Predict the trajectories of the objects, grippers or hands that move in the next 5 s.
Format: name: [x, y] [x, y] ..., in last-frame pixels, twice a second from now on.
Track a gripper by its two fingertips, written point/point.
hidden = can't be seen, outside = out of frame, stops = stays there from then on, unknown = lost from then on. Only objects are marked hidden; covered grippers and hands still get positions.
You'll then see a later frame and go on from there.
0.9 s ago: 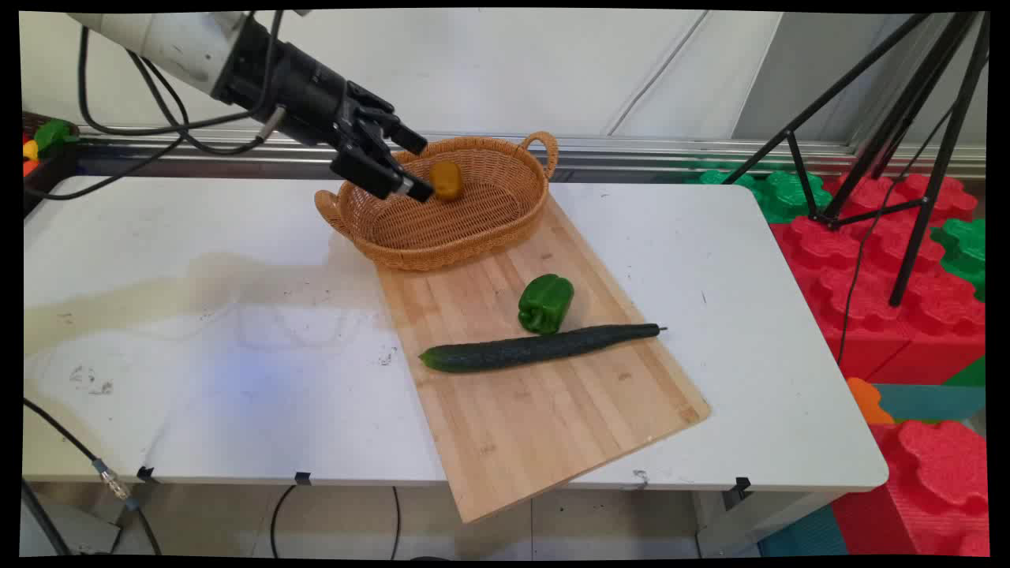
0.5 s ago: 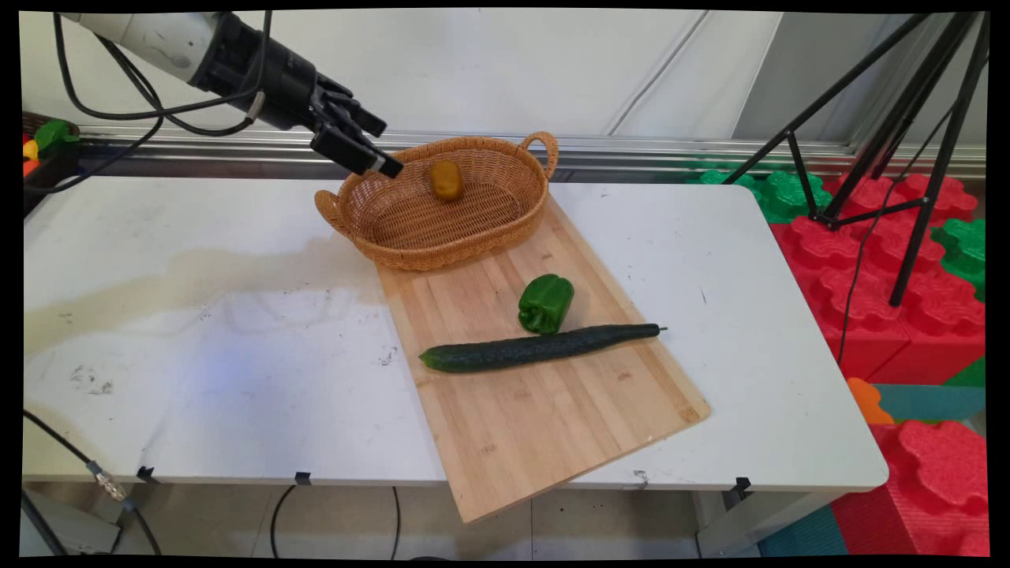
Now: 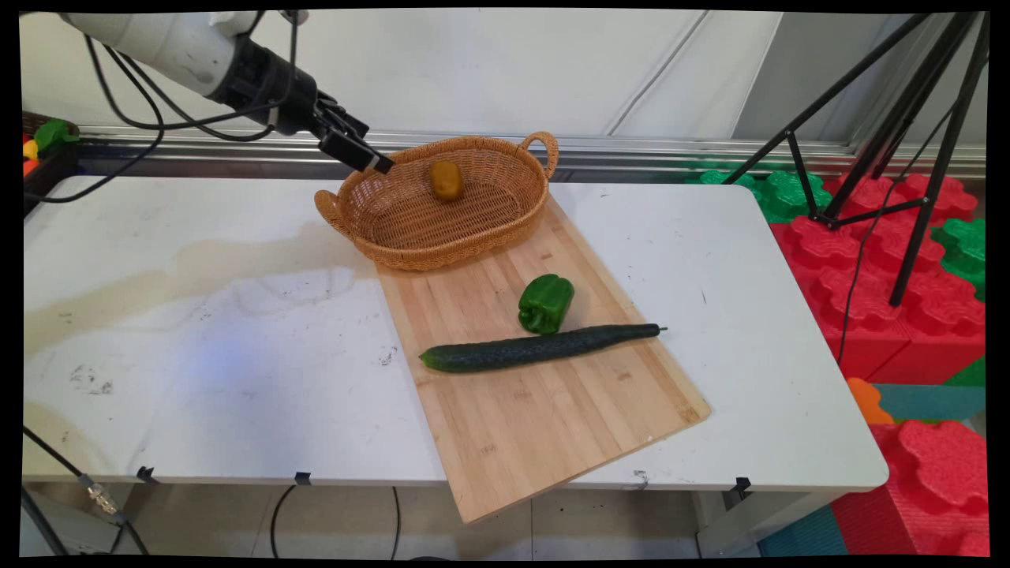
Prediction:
brown kiwi fruit: [447, 180] [447, 180] [447, 180] [447, 180] [448, 179] [456, 175] [460, 177] [457, 174] [452, 170] [441, 158] [428, 159]
black two-finger gripper: [390, 167]/[366, 131] [402, 173]/[375, 141] [422, 181]/[395, 151] [442, 190]/[417, 160] [460, 197]/[436, 168] [467, 197]/[443, 170] [466, 194]/[448, 173] [461, 194]/[444, 173] [454, 192]/[437, 170] [439, 180]/[422, 157] [422, 180]/[407, 155]

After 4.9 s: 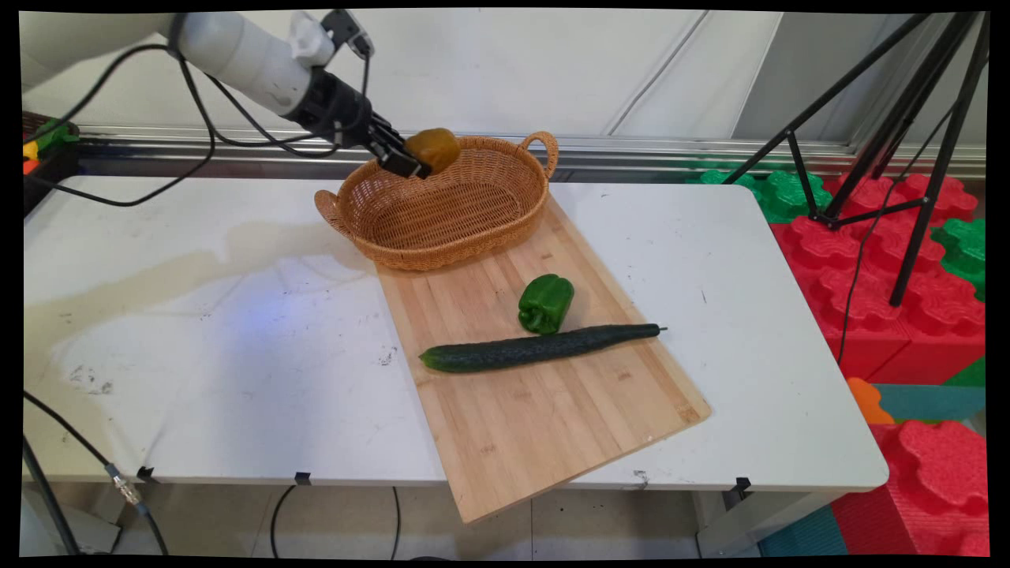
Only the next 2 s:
brown kiwi fruit: [431, 151] [421, 181] [412, 211] [424, 254] [436, 296]
black two-finger gripper: [426, 172]/[410, 148] [412, 202]/[398, 174] [398, 232]/[387, 200] [410, 274]/[401, 242] [421, 316]/[415, 283]

